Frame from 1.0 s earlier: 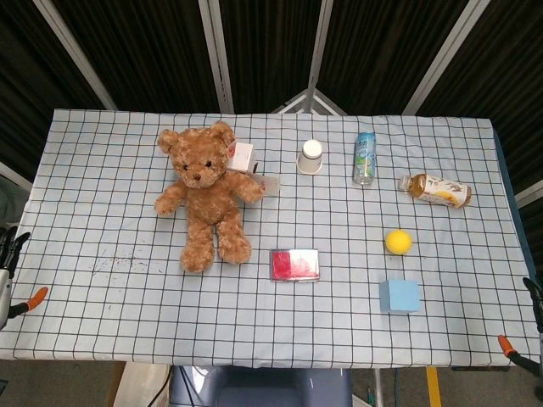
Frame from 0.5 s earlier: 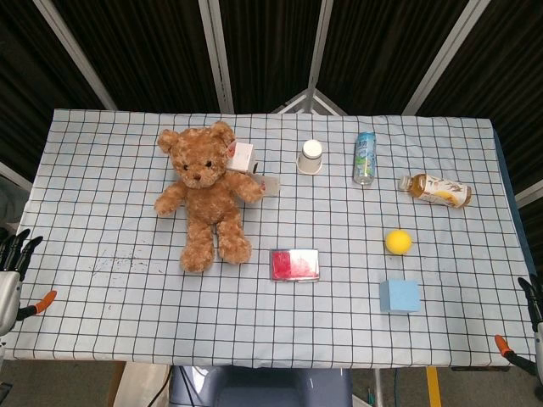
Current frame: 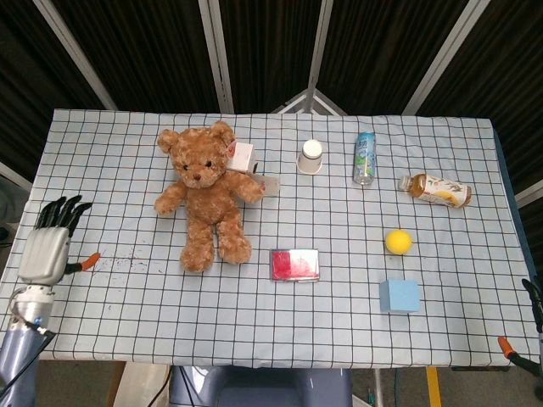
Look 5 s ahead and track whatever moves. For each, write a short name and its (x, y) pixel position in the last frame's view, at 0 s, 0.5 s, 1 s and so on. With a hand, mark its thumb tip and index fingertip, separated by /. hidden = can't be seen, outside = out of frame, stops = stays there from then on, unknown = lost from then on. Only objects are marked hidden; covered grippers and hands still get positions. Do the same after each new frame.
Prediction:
left hand: (98, 254)/(92, 203) (138, 219)/(138, 178) (160, 222)/(163, 187) (167, 219)/(169, 189) (171, 216)/(174, 185) (166, 215)/(170, 189) (166, 210)/(169, 184) (170, 207)/(173, 181) (162, 212)/(165, 187) (176, 211)/(180, 185) (164, 213)/(166, 188)

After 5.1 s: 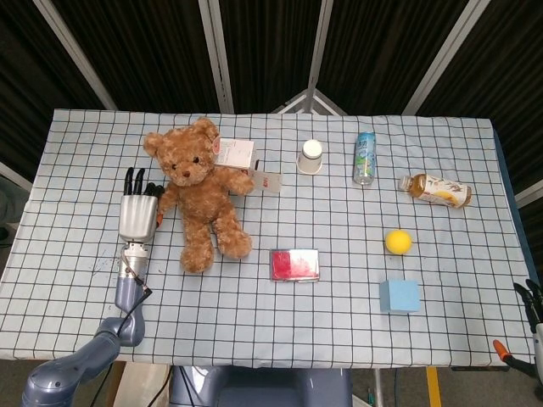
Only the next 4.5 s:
brown teddy bear: (201, 191) (212, 191) (201, 191) (205, 191) (213, 191) stops
left hand: (161, 214)/(164, 189) (173, 212)/(176, 187) (159, 213)/(162, 188) (165, 212)/(167, 186) (174, 214)/(177, 184) (165, 212)/(169, 176) (148, 214)/(149, 182) (110, 236)/(101, 201) (53, 268)/(38, 232) (43, 276)/(32, 239)

